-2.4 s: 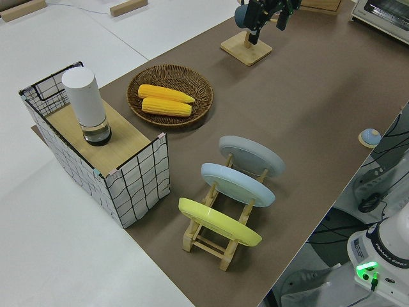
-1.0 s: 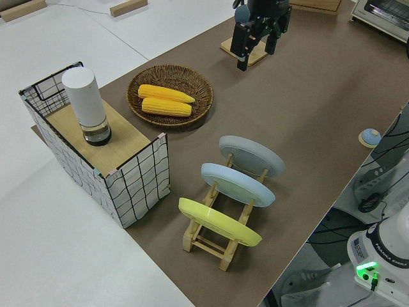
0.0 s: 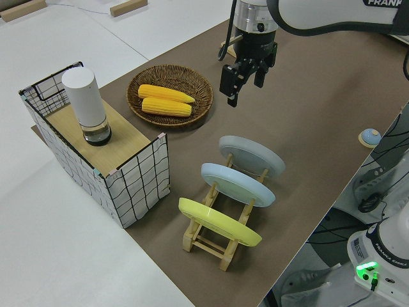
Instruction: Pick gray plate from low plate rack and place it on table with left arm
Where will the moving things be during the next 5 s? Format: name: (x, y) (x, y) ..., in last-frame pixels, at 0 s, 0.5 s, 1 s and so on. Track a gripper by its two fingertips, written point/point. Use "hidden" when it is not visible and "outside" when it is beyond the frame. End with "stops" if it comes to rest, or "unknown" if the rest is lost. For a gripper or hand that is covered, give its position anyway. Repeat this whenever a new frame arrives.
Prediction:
gray plate: (252, 157) (252, 157) (252, 157) (252, 157) (252, 157) (252, 156) (252, 156) (253, 152) (255, 146) (260, 136) (273, 119)
robot's left gripper: (257, 88)/(233, 106) (256, 102)/(233, 120) (254, 117)/(231, 135) (253, 129)/(231, 148) (252, 138)/(231, 158) (253, 142)/(233, 161) (249, 152)/(239, 162) (246, 154)/(244, 157) (247, 150)/(245, 152) (252, 129)/(250, 131) (265, 112)/(262, 114)

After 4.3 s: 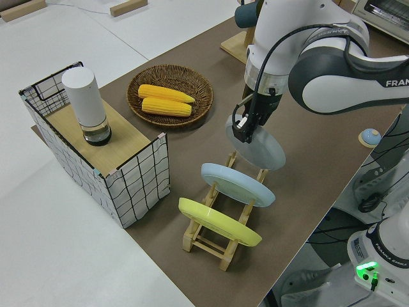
gray plate: (256, 142) (269, 125) (282, 108) (294, 103) (306, 97) (314, 100) (314, 107) (309, 114) (305, 118) (300, 121) (293, 126)
robot's left gripper: (249, 140)/(247, 142) (261, 117)/(258, 118) (273, 107)/(271, 108) (286, 94)/(284, 97) (296, 95)/(295, 98) (304, 101)/(303, 104) (302, 111)/(300, 113) (302, 117)/(300, 119) (296, 122)/(294, 124) (299, 118)/(293, 125) (302, 103)/(282, 124)

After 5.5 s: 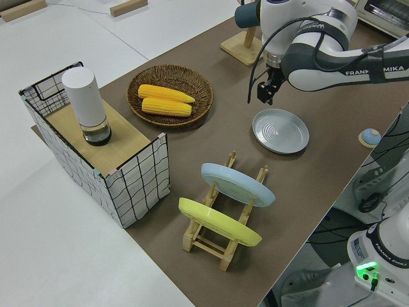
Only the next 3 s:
robot's left gripper: (292, 84)/(270, 102) (289, 70)/(264, 86) (290, 46)/(264, 63) (296, 29)/(267, 43) (289, 33)/(263, 45) stops

